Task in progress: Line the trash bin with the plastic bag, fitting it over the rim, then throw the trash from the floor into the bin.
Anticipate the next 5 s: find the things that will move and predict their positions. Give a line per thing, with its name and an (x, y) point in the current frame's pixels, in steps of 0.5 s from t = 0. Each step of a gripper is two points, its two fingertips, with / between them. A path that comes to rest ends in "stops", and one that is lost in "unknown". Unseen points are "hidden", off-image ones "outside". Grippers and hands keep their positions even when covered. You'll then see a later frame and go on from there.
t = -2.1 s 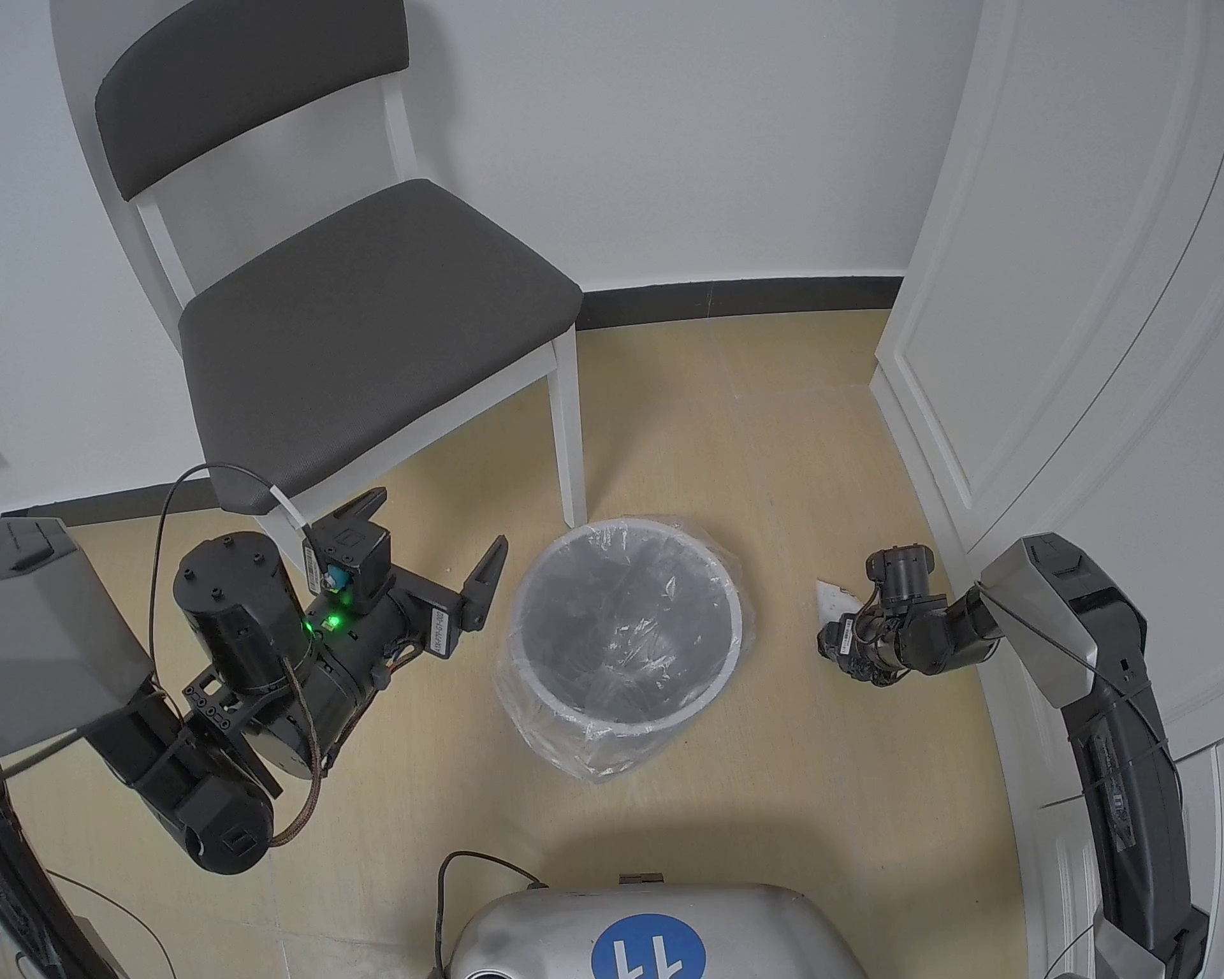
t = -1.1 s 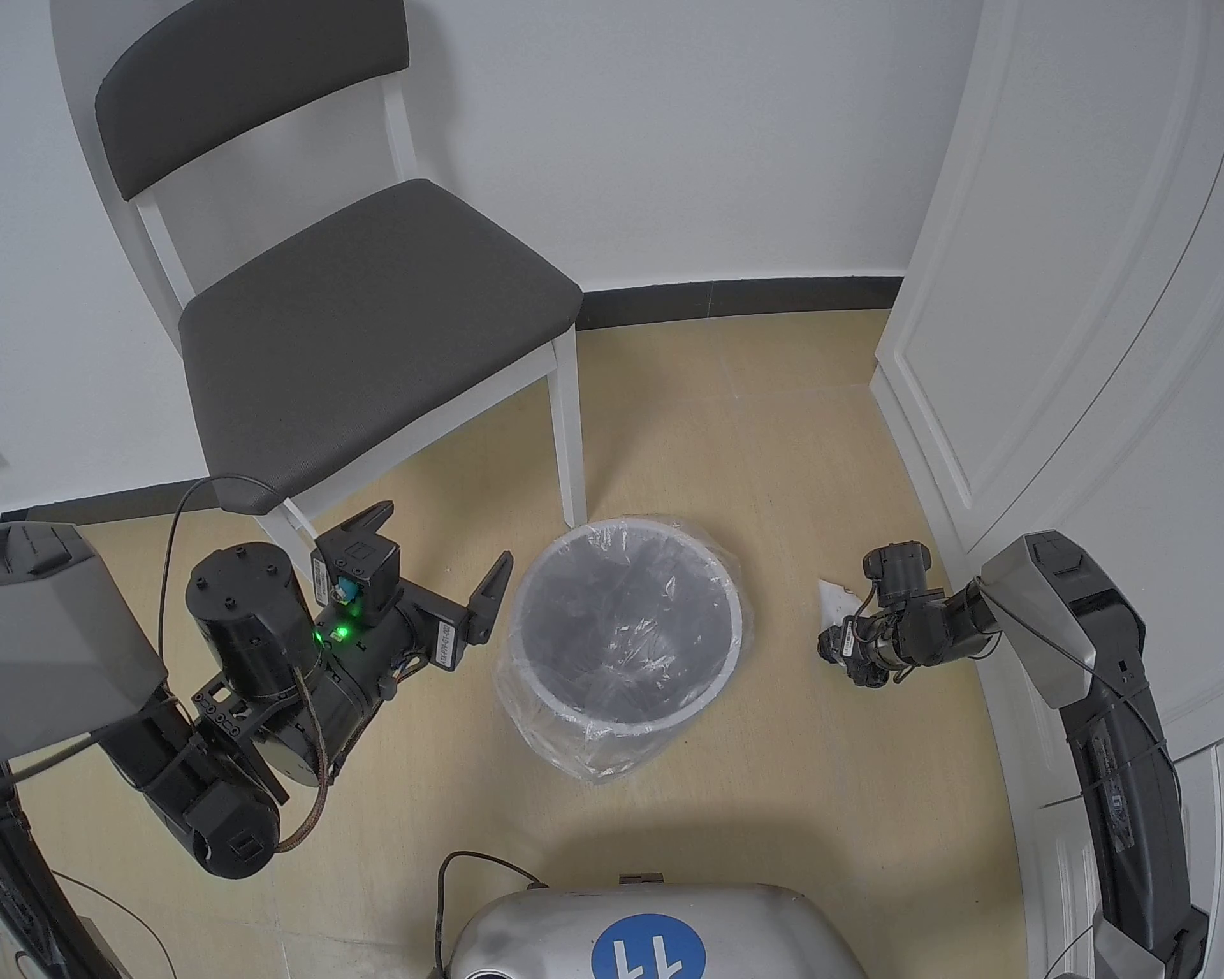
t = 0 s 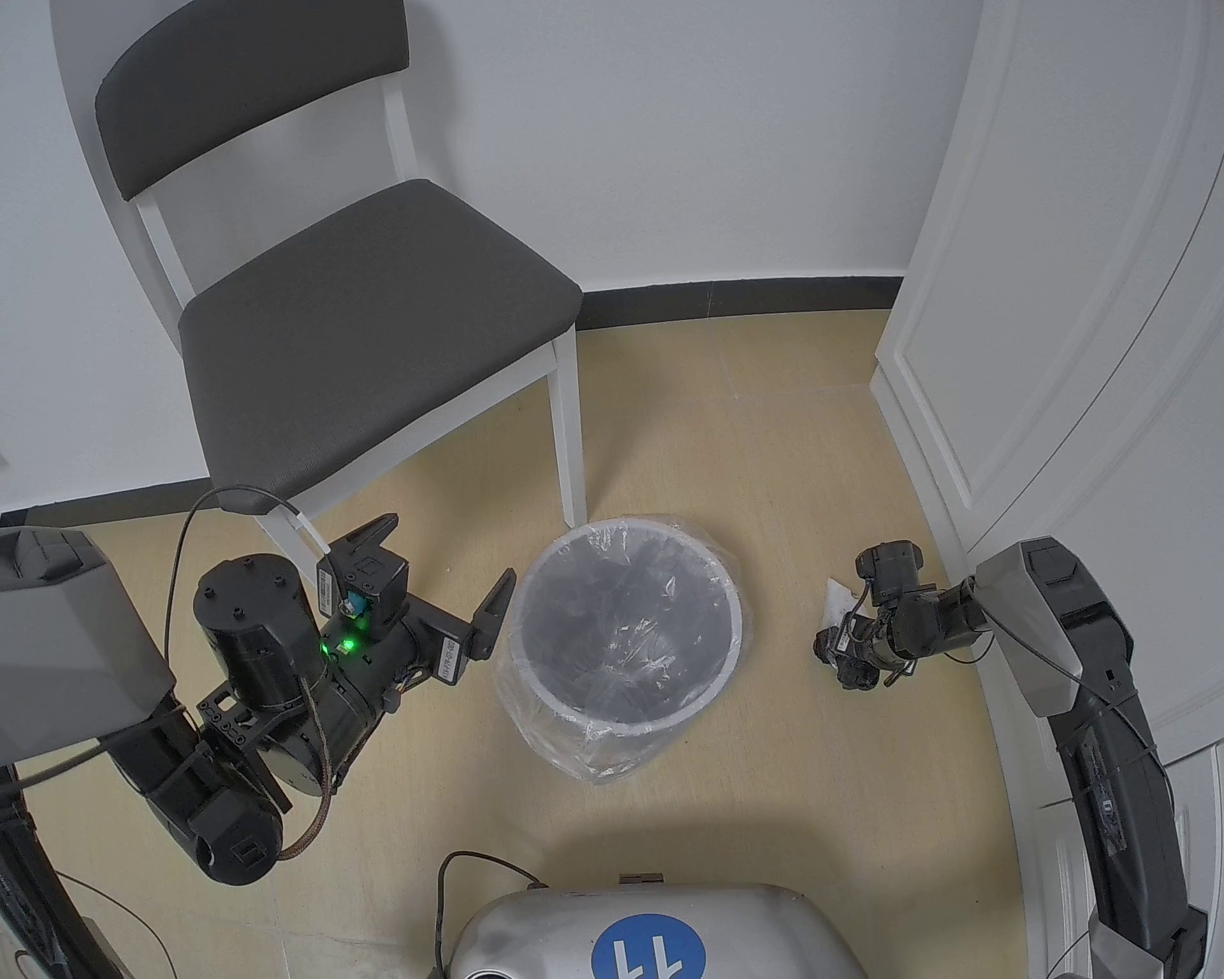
crumpled black plastic bag: (843, 656) (843, 656) (866, 583) (828, 618) (849, 577) (820, 564) (784, 531) (753, 526) (727, 539) (687, 545) (667, 577)
white paper wrapper: (841, 610) (847, 616) (872, 535) (822, 558) (834, 512) (782, 484) (739, 456) (700, 472) (664, 516) (624, 541) (604, 574)
robot's left gripper: (397, 527)/(508, 581) (393, 530)/(504, 584) (379, 501)/(495, 556) (341, 444)/(469, 500) (284, 397)/(422, 459) (274, 389)/(416, 456) (274, 390)/(416, 458) (268, 390)/(409, 454) (238, 378)/(374, 432) (182, 365)/(310, 414) (167, 378)/(284, 444)
robot's right gripper: (861, 652)/(866, 654) (859, 658)/(865, 662) (880, 583)/(885, 587) (836, 612)/(840, 615) (857, 568)/(861, 570) (823, 545)/(829, 546) (780, 509)/(786, 509) (767, 523)/(773, 521) (756, 536)/(761, 528) (695, 540)/(699, 532) (673, 573)/(677, 566)

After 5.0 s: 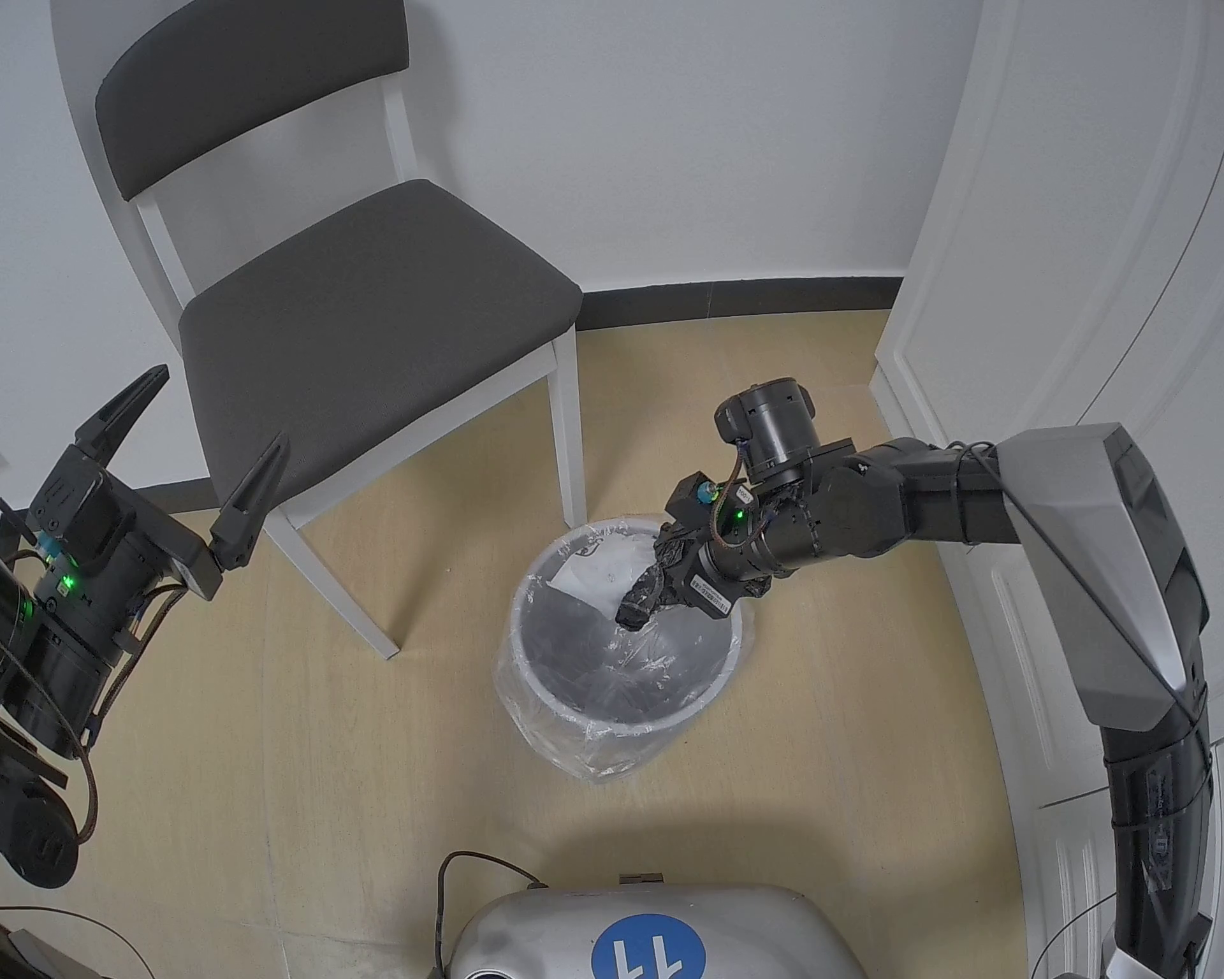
crumpled black plastic bag: (667, 577) (660, 614) (657, 631) (658, 637) (660, 642) stops
white paper wrapper: (604, 574) (599, 612) (598, 636) (602, 650) (607, 664) (612, 679) stops
robot's left gripper: (167, 378)/(284, 444) (169, 388)/(285, 456) (173, 392)/(288, 460) (173, 393)/(288, 461) (176, 403)/(292, 475) (181, 413)/(296, 489) (190, 423)/(305, 501) (203, 417)/(316, 487) (258, 363)/(362, 386) (218, 203)/(322, 173) (191, 213)/(287, 171)
robot's right gripper: (673, 573)/(677, 566) (662, 609)/(665, 602) (653, 643)/(666, 614) (639, 664)/(675, 585) (621, 603)/(667, 521) (619, 483)/(685, 394) (697, 428)/(772, 334) (861, 424)/(946, 383) (968, 405)/(1050, 409) (1008, 310)/(1083, 342) (1006, 271)/(1082, 303)

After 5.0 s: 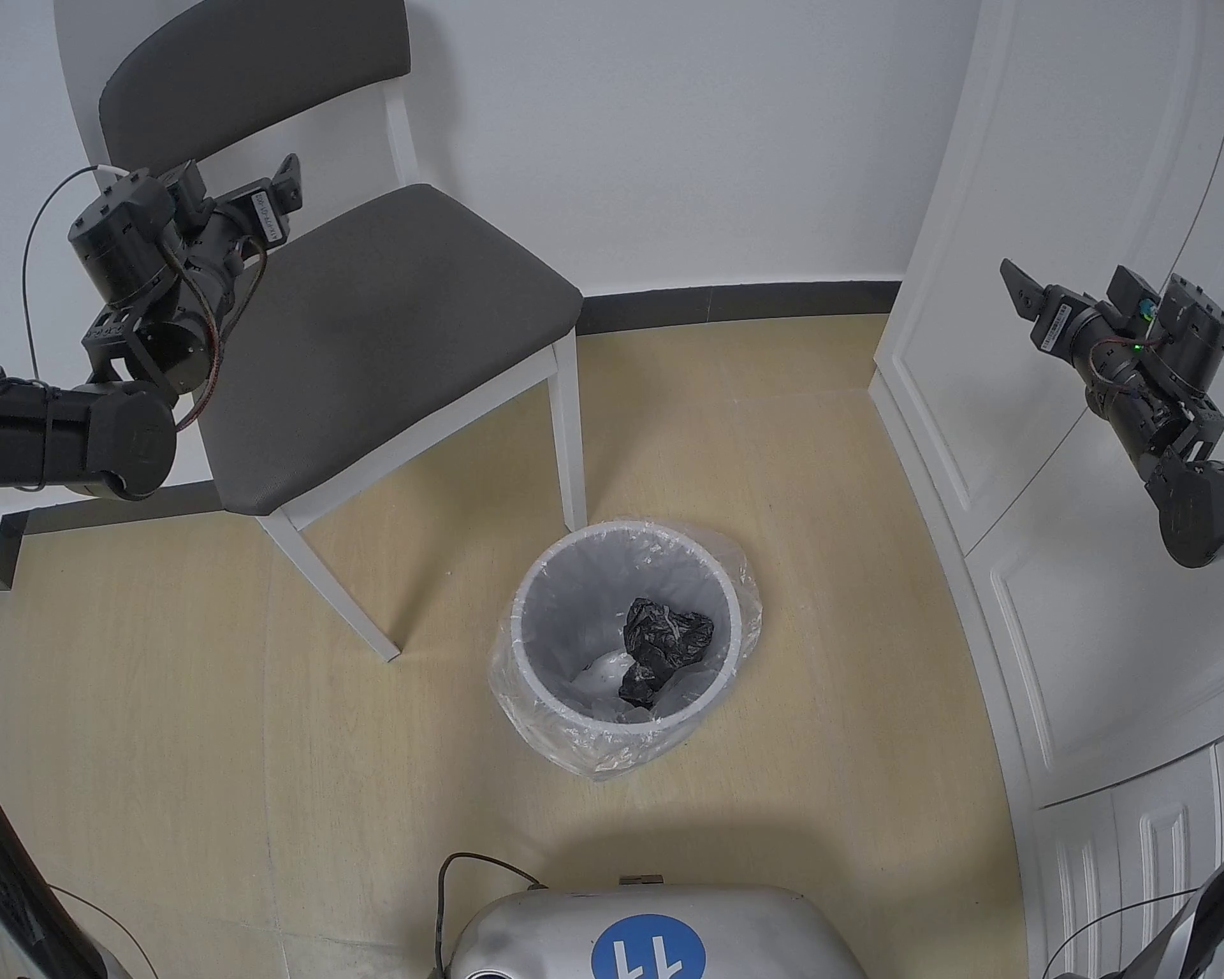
robot's left gripper: (191, 213)/(287, 171) (143, 250)/(236, 213) (80, 255)/(175, 211) (21, 287)/(114, 242) outside/(34, 249) outside outside outside outside outside outside
robot's right gripper: (1006, 271)/(1082, 303) (1010, 304)/(1088, 323) (1100, 297)/(1171, 320) (1167, 320)/outside outside outside outside outside outside outside outside

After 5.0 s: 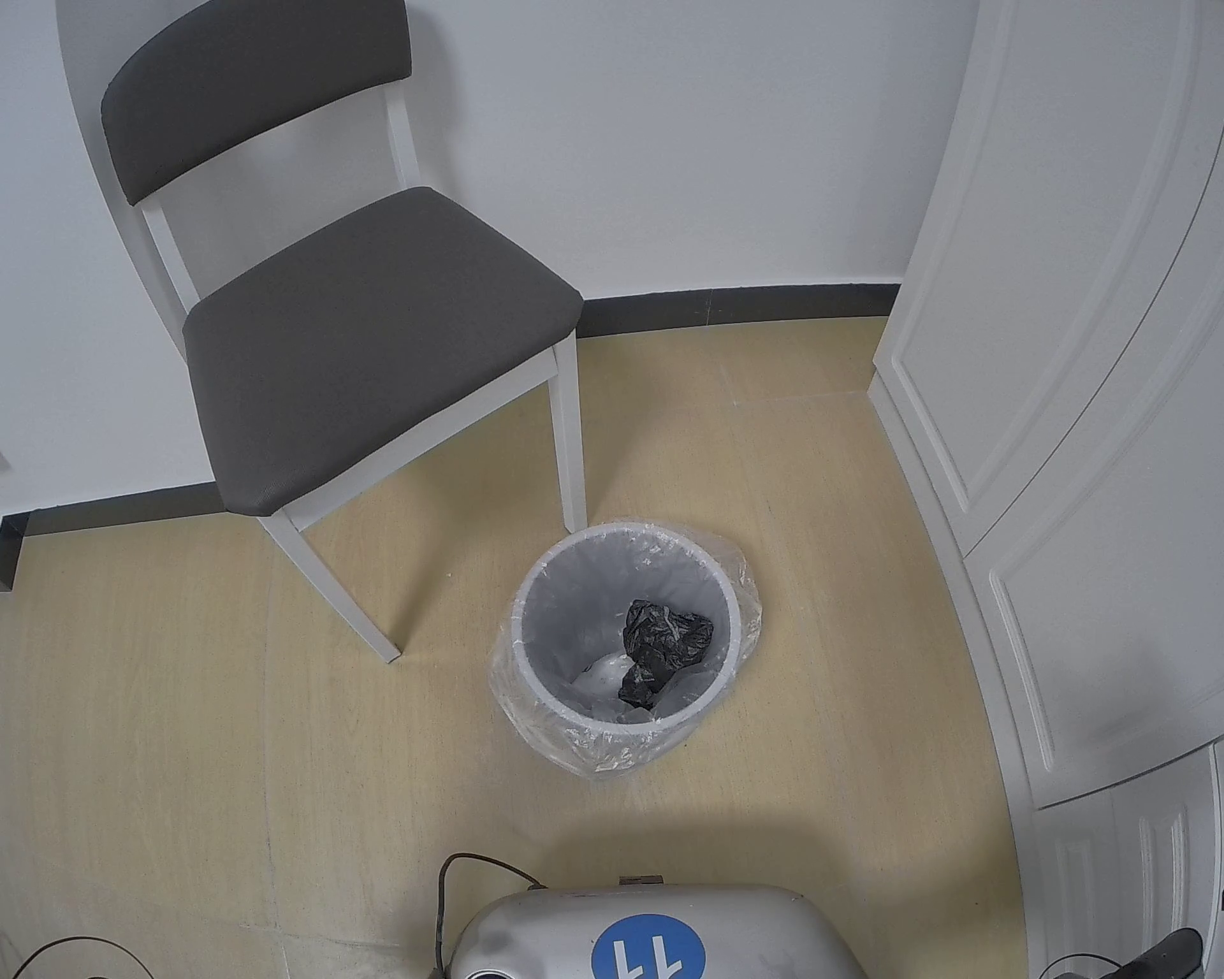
robot's left gripper: outside outside outside outside outside outside outside/(13, 777) (2, 814)/(83, 830) outside/(68, 826) outside/(58, 821) (2, 818)/(78, 827)
robot's right gripper: outside outside outside outside outside outside outside outside (1182, 775)/outside (1128, 836)/outside (1129, 832)/(1208, 766)

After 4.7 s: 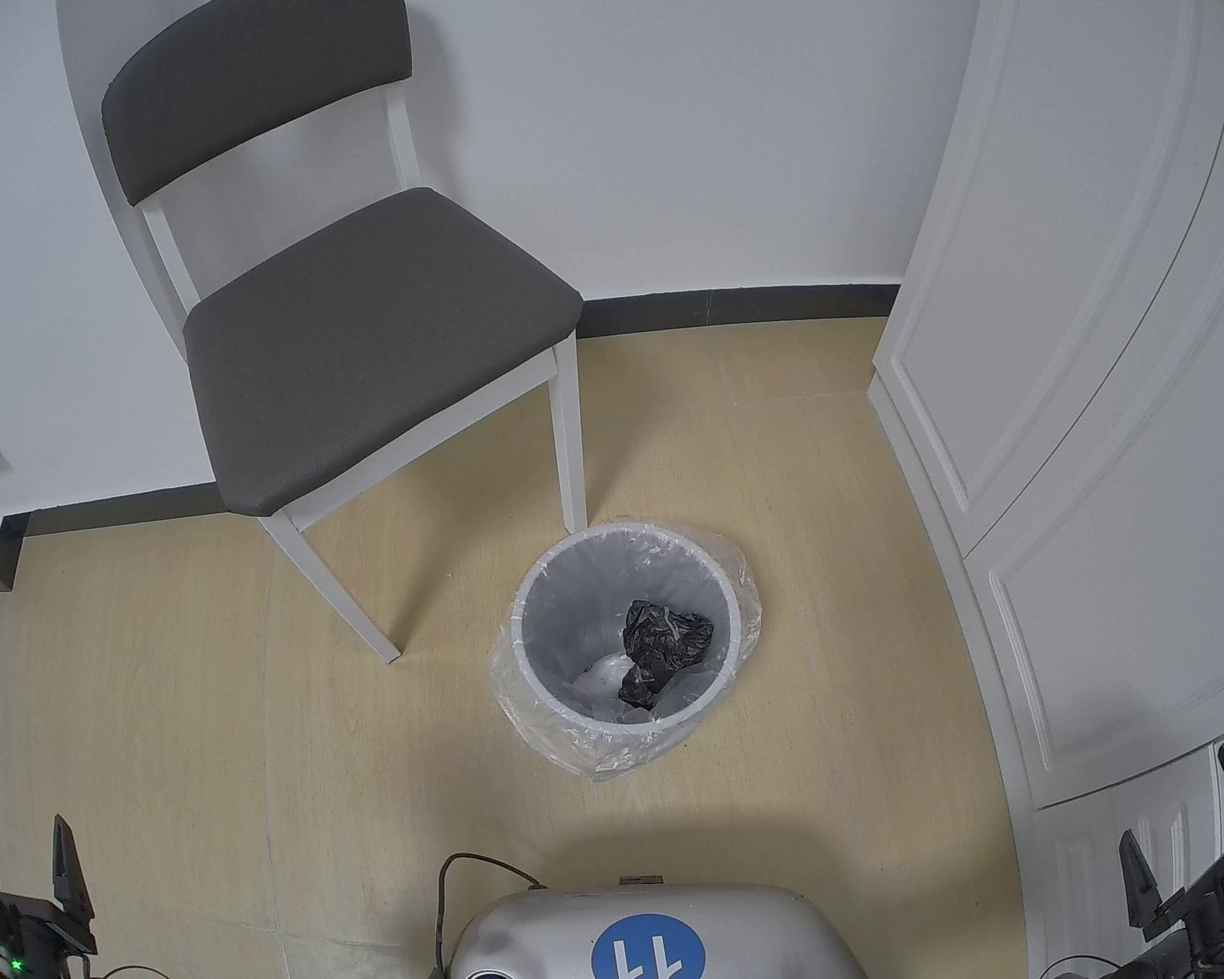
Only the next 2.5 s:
robot's left gripper: outside/(63, 822) (17, 816)/(97, 835) (62, 821)/(153, 875) stops
robot's right gripper: (1128, 834)/(1219, 752) (1128, 833)/(1195, 782) (1125, 840)/(1176, 796) (1130, 839)/(1190, 799) (1125, 850)/(1197, 788) (1143, 829)/(1207, 787)

